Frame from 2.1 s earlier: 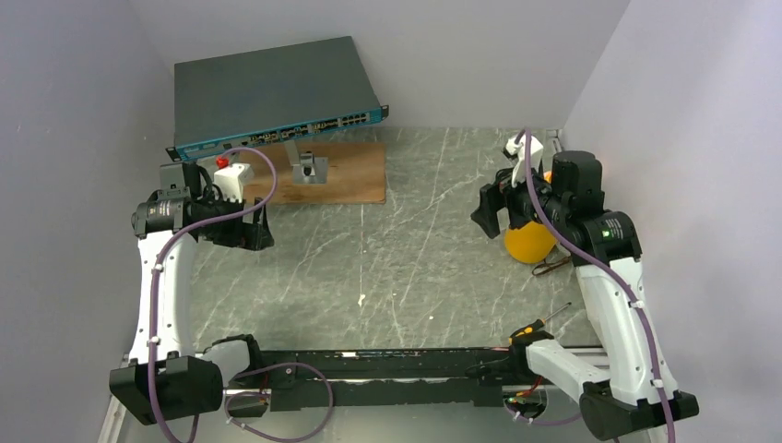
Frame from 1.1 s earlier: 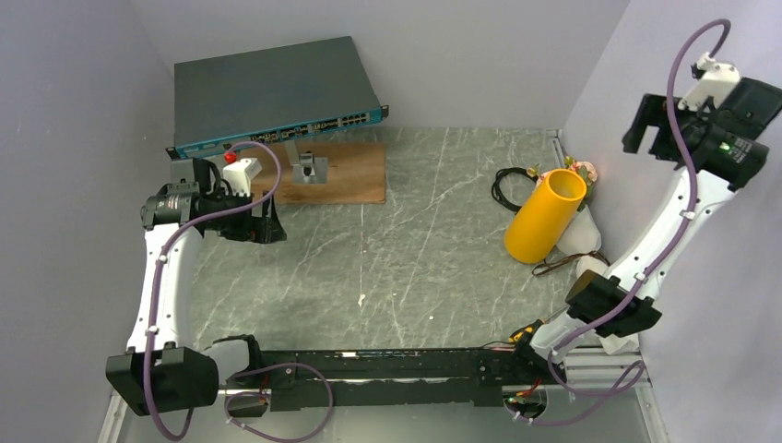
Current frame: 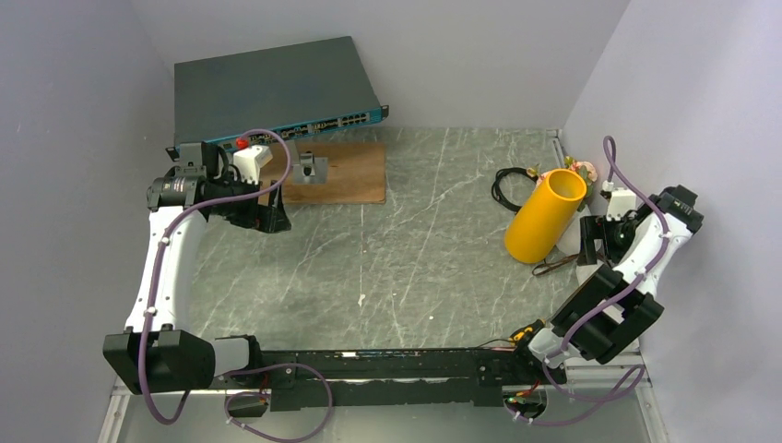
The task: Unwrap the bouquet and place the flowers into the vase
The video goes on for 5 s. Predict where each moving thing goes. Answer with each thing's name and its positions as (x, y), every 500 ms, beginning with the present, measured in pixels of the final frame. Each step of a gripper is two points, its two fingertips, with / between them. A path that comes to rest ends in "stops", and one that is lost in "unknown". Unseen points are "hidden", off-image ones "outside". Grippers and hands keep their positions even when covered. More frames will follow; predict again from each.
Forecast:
pink flower bouquet wrapped in white paper: (588, 248) (589, 248) (590, 248) (593, 242) (598, 230) (606, 210) (629, 143) (612, 88) (527, 91) (423, 182) (390, 227)
brown ribbon: (567, 262) (568, 262) (570, 263) (575, 256) (582, 245) (590, 226) (605, 170) (585, 121) (514, 127) (445, 224) (413, 261)
robot's left gripper: (261, 217)/(291, 225) (262, 215)/(291, 222) (262, 213)/(291, 220) (263, 213)/(292, 220) (263, 213)/(292, 219) (264, 210)/(293, 216) (266, 206)/(294, 213) (267, 205)/(295, 212) (266, 203)/(295, 209) (255, 196)/(288, 206) (259, 196)/(291, 208)
robot's right gripper: (579, 262)/(614, 260) (583, 261)/(617, 256) (573, 272)/(604, 267) (578, 275)/(601, 271) (590, 273)/(591, 273) (616, 242)/(617, 242) (639, 187)/(641, 187) (616, 117)/(617, 117) (512, 120)/(513, 120) (443, 220)/(443, 219) (428, 257)/(428, 256)

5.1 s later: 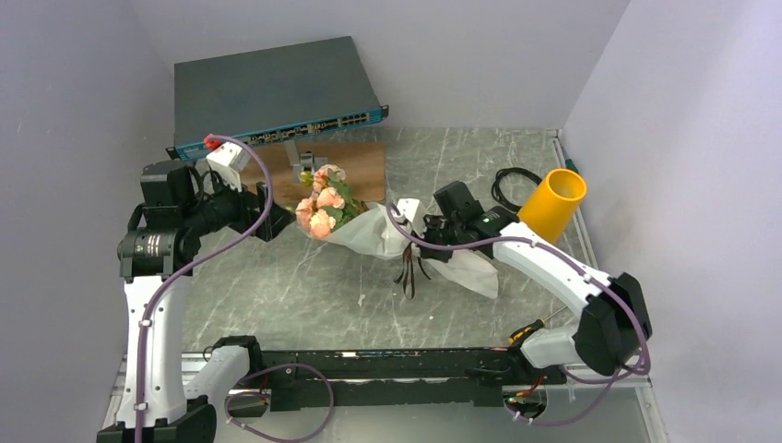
pink flower bouquet wrapped in white paper: (389, 235) (372, 239) (368, 266) (368, 266) (367, 266) (367, 266) (366, 266) (364, 265) (361, 264) stops
brown ribbon: (408, 266) (379, 270) (376, 292) (377, 292) (377, 290) (372, 288) (368, 286) (364, 280) (362, 269) (355, 254) (353, 248)
robot's left gripper: (265, 200)/(295, 214) (288, 231)/(306, 255) (333, 285)/(333, 305) (358, 304)/(355, 319) (365, 299)/(363, 315) (371, 303)/(371, 303) (364, 280)/(364, 280) (351, 252)/(351, 252) (336, 207)/(336, 207) (320, 169)/(320, 169) (318, 152)/(318, 152)
robot's right gripper: (422, 254)/(422, 253) (395, 265)/(403, 250) (404, 253)/(416, 236) (410, 265)/(419, 252) (419, 272)/(428, 259) (399, 280)/(407, 266) (396, 286)/(406, 276) (393, 284)/(403, 275) (390, 281)/(401, 273) stops

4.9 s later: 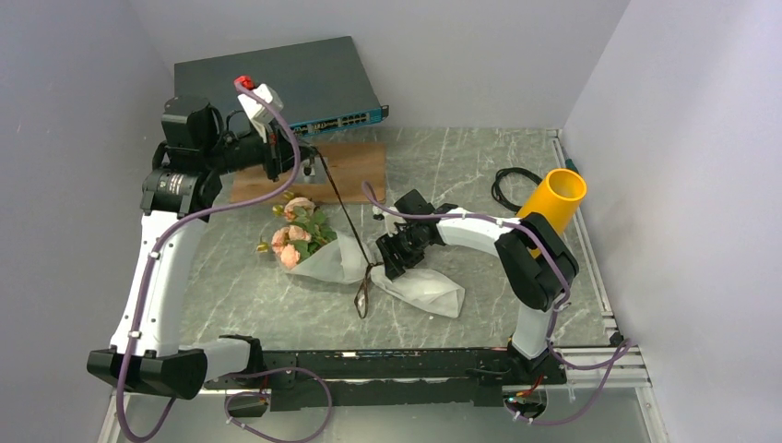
brown ribbon: (353, 246) (350, 263) (347, 281) (345, 295) (347, 292) (355, 285) (366, 274) (382, 261) (382, 263) (378, 267) (373, 271)
robot's left gripper: (318, 149)/(318, 149) (310, 244)/(310, 244) (299, 282)/(298, 290) (313, 260)/(310, 280) (322, 253)/(320, 273) (333, 255)/(330, 276) (340, 266)/(337, 283) (334, 275)/(332, 286) (338, 268)/(336, 281) (355, 269)/(353, 280) (356, 284)/(355, 289)
robot's right gripper: (387, 280)/(398, 272) (383, 281)/(397, 270) (382, 259)/(392, 247) (385, 268)/(389, 257) (387, 264)/(387, 264) (387, 249)/(388, 249) (418, 201)/(418, 201) (463, 181)/(463, 181) (449, 191)/(466, 184) (400, 263)/(408, 253) (396, 286)/(407, 271)

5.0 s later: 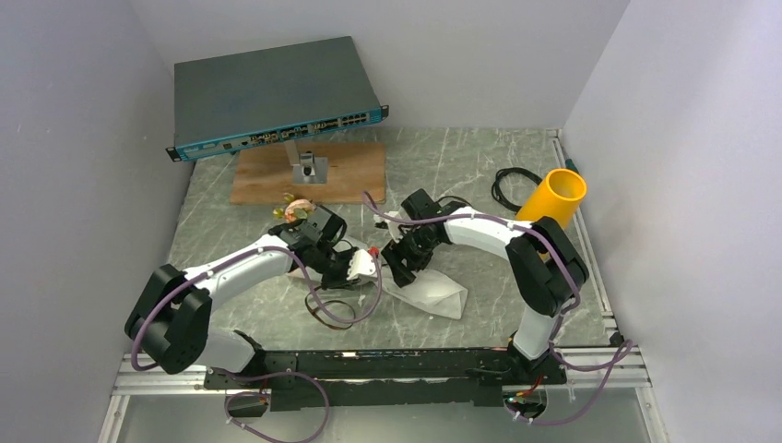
brown ribbon: (373, 272) (372, 272) (372, 273) (370, 274) (367, 276) (363, 281) (359, 284) (353, 287) (346, 293) stops
robot's left gripper: (356, 284)/(355, 289) (358, 274)/(357, 282) (355, 275)/(355, 285) (357, 275)/(357, 275) (361, 263)/(361, 263) (349, 286)/(349, 286) (360, 239)/(360, 239) (336, 298)/(336, 298) (360, 262)/(360, 274) (366, 262)/(365, 274) (366, 264)/(366, 264)
robot's right gripper: (396, 287)/(407, 272) (397, 286)/(407, 272) (397, 285)/(406, 273) (397, 284)/(406, 273) (392, 281)/(398, 274) (391, 282)/(391, 282) stops

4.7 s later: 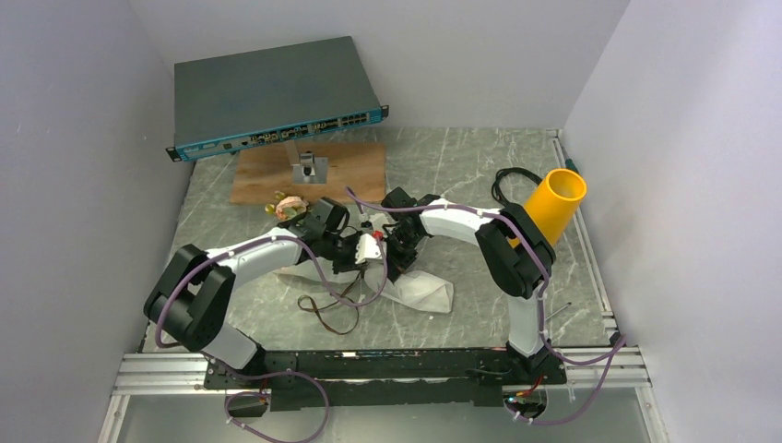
robot's left gripper: (367, 264)/(366, 269) (364, 264)/(364, 264) (362, 264)/(361, 282) (366, 261)/(367, 274) (364, 267)/(364, 267) (350, 288)/(347, 303) (362, 265)/(364, 281) (362, 268)/(362, 268) (337, 301)/(337, 301) (345, 276)/(345, 294) (357, 260)/(359, 264)

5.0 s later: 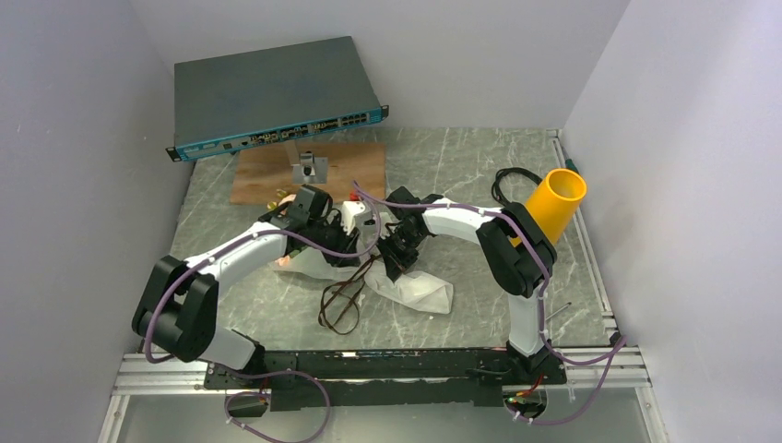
brown ribbon: (346, 295) (346, 295) (343, 290) (349, 282) (359, 294) (370, 303) (381, 312) (381, 313) (381, 313) (382, 312) (386, 310)
robot's left gripper: (358, 260)/(360, 264) (363, 264)/(365, 268) (351, 252)/(351, 252) (357, 235)/(357, 235) (383, 292)/(383, 292) (408, 269)/(402, 291) (331, 306)/(326, 321) (340, 319)/(331, 336) (339, 322)/(334, 329) (323, 321)/(323, 321) (347, 263)/(347, 263)
robot's right gripper: (391, 282)/(391, 281) (391, 282)/(391, 281) (390, 282)/(391, 282) (388, 282)/(392, 279) (387, 279)/(397, 272) (387, 278)/(402, 266) (389, 279)/(407, 264) (392, 283)/(409, 268) (391, 284)/(408, 268) (393, 281)/(407, 263) (390, 261)/(404, 240)

